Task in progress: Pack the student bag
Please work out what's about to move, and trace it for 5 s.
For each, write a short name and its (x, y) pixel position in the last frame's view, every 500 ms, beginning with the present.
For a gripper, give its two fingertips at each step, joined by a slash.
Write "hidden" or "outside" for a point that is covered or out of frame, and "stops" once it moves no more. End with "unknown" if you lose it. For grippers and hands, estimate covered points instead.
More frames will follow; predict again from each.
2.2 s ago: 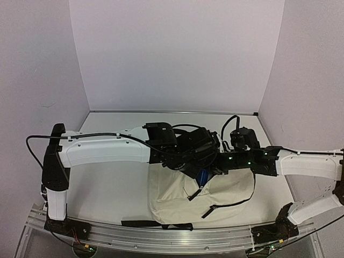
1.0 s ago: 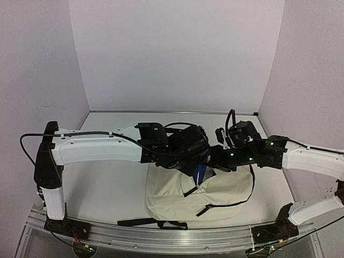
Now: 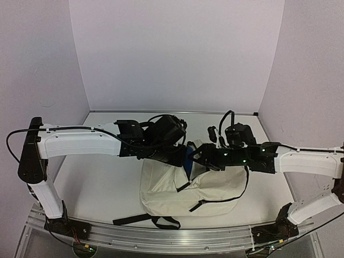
cream backpack: (192, 178) (190, 177) (190, 176) (190, 176) (191, 176) (191, 176) (191, 176) (191, 176) (191, 175) (187, 170) (184, 164)
robot's left gripper: (181, 156)/(182, 156) (180, 154)/(181, 155) (180, 154)/(180, 154) (189, 157)/(192, 159) (179, 148)/(195, 154) (133, 153)/(152, 148) (141, 170)/(150, 166) (146, 170)/(150, 168) (148, 168)/(149, 168) (146, 157)/(146, 157) (138, 134)/(149, 132)
robot's right gripper: (189, 156)/(198, 161) (198, 154)/(210, 157) (200, 160)/(200, 160) (196, 154)/(199, 155) (205, 140)/(210, 140) (175, 183)/(181, 177) (176, 195)/(180, 187) (179, 195)/(183, 187) (181, 190)/(182, 187) (177, 167)/(177, 167) (171, 153)/(171, 153)

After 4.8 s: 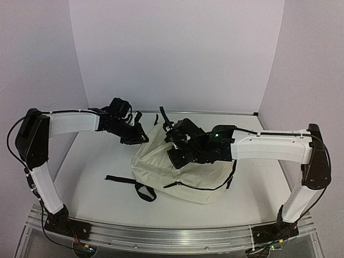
cream backpack: (184, 164) (184, 164) (184, 164) (184, 164) (183, 164) (183, 161) (183, 159) stops
robot's left gripper: (145, 142)/(148, 141) (122, 144)/(137, 137) (129, 167)/(146, 160) (133, 169)/(141, 166) (134, 166)/(135, 166) (133, 164)/(134, 164) (141, 142)/(154, 144) (160, 146)/(169, 153) (166, 147)/(173, 152) (169, 148)/(173, 151) (171, 150)/(171, 151)
robot's right gripper: (175, 153)/(175, 153) (167, 154)/(167, 154) (166, 153)/(166, 153) (166, 153)/(166, 153) (174, 144)/(174, 144) (179, 139)/(179, 139) (173, 136)/(173, 136) (172, 136)/(172, 136) (173, 135)/(173, 135) stops

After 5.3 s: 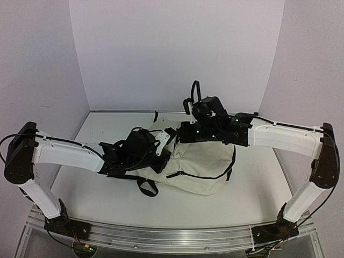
robot's left gripper: (169, 154)/(169, 154) (164, 147)/(171, 152) (173, 143)/(181, 146) (177, 144)/(182, 146) (180, 147)/(181, 147) (175, 151)/(176, 152) (172, 158)/(173, 158) (168, 160)/(169, 160) (167, 160)/(167, 160) (158, 159)/(177, 166) (119, 127)/(137, 124)
robot's right gripper: (179, 132)/(179, 132) (180, 129)/(180, 129) (179, 129)/(179, 129) (179, 129)/(179, 129) (182, 128)/(182, 128) (184, 127)/(184, 127) (189, 118)/(189, 118) (195, 117)/(195, 117) (194, 119)/(194, 119) (191, 100)/(207, 106) (222, 98)/(239, 105)

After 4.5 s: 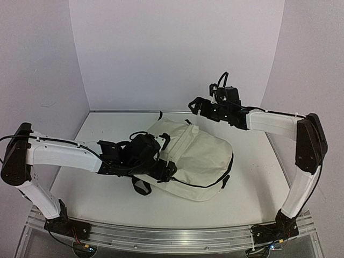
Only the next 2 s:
robot's left gripper: (157, 162)/(176, 170) (128, 128)/(146, 126) (73, 132)/(88, 122) (63, 137)/(80, 129) (65, 144)/(82, 138)
robot's right gripper: (189, 106)/(205, 111) (215, 96)/(233, 102) (258, 101)/(274, 110) (266, 120)/(283, 128) (266, 127)/(282, 135)

